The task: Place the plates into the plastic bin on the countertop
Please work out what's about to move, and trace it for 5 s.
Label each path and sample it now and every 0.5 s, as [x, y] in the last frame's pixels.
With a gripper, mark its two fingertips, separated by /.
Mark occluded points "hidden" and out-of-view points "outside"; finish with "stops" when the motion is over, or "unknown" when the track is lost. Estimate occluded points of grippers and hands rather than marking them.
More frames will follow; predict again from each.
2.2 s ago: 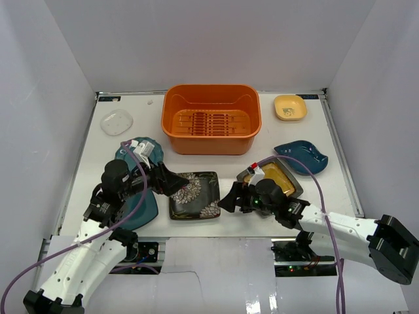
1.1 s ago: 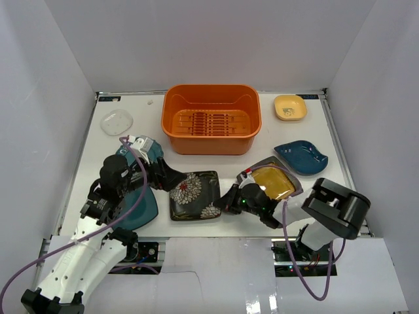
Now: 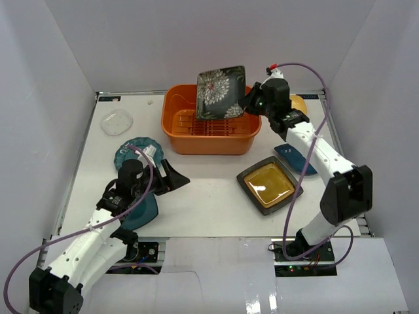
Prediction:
black floral square plate: [221, 93] [213, 116] [208, 125] [208, 127] [208, 127] [208, 127] [208, 127] [208, 127] [208, 127] [208, 127] hidden
amber square plate with dark rim: [270, 185] [270, 185] [270, 185] [270, 185] [269, 186] [241, 205] [230, 195] [225, 146] [214, 109] [210, 119] [209, 128]
robot's left gripper: [177, 184]/[189, 180] [205, 204]/[219, 201] [226, 199]/[242, 195] [244, 192]/[253, 188] [247, 189]/[249, 188] [220, 197]/[221, 197] [212, 190]/[213, 189] [204, 121]/[205, 121] [194, 88]/[194, 87] [194, 105]/[195, 104] [182, 113]/[196, 103]
robot's right gripper: [239, 101]/[240, 102] [229, 121]/[229, 121] [219, 125]/[232, 127] [214, 115]/[232, 116] [220, 133]/[238, 132] [236, 148]/[252, 145] [250, 153]/[267, 152] [259, 157]/[277, 156] [255, 162]/[273, 161] [242, 167]/[258, 166] [204, 186]/[220, 184]

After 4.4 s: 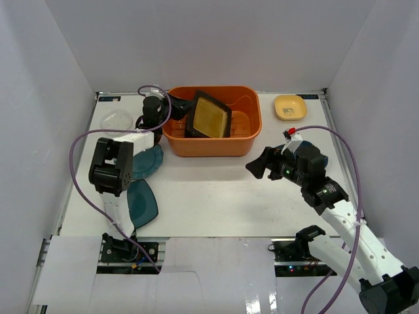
amber square plate with dark rim: [210, 117] [210, 127] stops
teal square plate: [131, 205] [131, 205] [131, 205] [131, 205] [154, 208] [188, 138] [204, 115] [211, 121] [213, 127] stops
robot's left gripper: [194, 103]/[195, 102] [186, 113]/[198, 103] [168, 103]/[186, 97] [151, 130]/[170, 127] [146, 128]/[165, 128] [131, 128]/[152, 121] [131, 174]/[144, 160] [127, 190]/[136, 172] [132, 177]/[133, 172] [131, 178]/[132, 175] [132, 167]/[133, 166]
robot's right gripper: [246, 165]/[262, 164] [212, 183]/[228, 181] [168, 200]/[182, 199] [150, 209]/[156, 210] [175, 215]/[175, 215] [223, 127]/[223, 127] [223, 114]/[223, 114] [224, 124]/[227, 126] [224, 119]/[238, 124] [249, 143]/[262, 147] [303, 155]/[312, 171]

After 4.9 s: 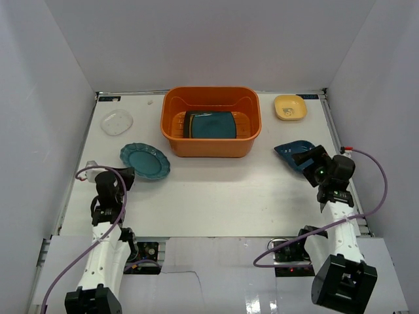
teal round scalloped plate: [145, 161] [147, 149] [147, 148] [165, 151] [180, 149] [211, 98] [213, 112] [213, 122] stops
robot's left gripper: [131, 169]/[132, 167] [130, 154]/[131, 153] [123, 149]/[125, 148] [138, 144]/[139, 143] [151, 142]/[152, 141] [154, 138]/[166, 134] [189, 166]/[202, 164] [181, 156]/[199, 152] [153, 129]/[174, 123] [163, 158]/[181, 165] [165, 162]/[184, 171]
robot's right gripper: [293, 155]/[303, 169] [309, 162]/[317, 180] [254, 157]/[265, 163] [193, 168]/[200, 166] [191, 156]/[192, 156] [222, 100]/[224, 101] [218, 120]/[221, 121] [216, 124]/[233, 128] [258, 101]/[277, 108] [312, 169]/[321, 186] [307, 172]/[307, 172]

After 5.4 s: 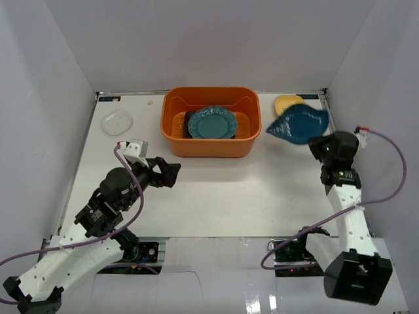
dark blue leaf-shaped plate: [299, 124] [245, 103] [210, 116] [211, 121] stops
clear glass plate: [117, 122] hidden hidden [117, 122] [118, 123] [124, 119] [157, 81] [219, 109] [213, 118] [209, 122] [209, 122]
small yellow square dish: [290, 107] [290, 107] [290, 107] [290, 107] [290, 107] [290, 107] [290, 108] [291, 109] [251, 98] [218, 103] [209, 117]
robot's left gripper: [159, 159]/[180, 163] [151, 114]/[173, 108] [117, 141]/[127, 124] [110, 148]/[116, 131] [111, 136]/[113, 129] [116, 135]/[116, 135] [146, 88]/[146, 88] [202, 112]/[202, 112] [191, 121]/[208, 115] [174, 92]/[193, 90] [158, 128]/[177, 129]
robot's right gripper: [310, 138]/[310, 139] [230, 69]/[231, 69] [226, 116]/[227, 116] [220, 113]/[236, 119] [272, 93]/[286, 101] [298, 113]/[311, 125] [301, 111]/[310, 121] [302, 120]/[302, 120] [281, 78]/[281, 78] [227, 104]/[228, 104] [217, 114]/[236, 117]

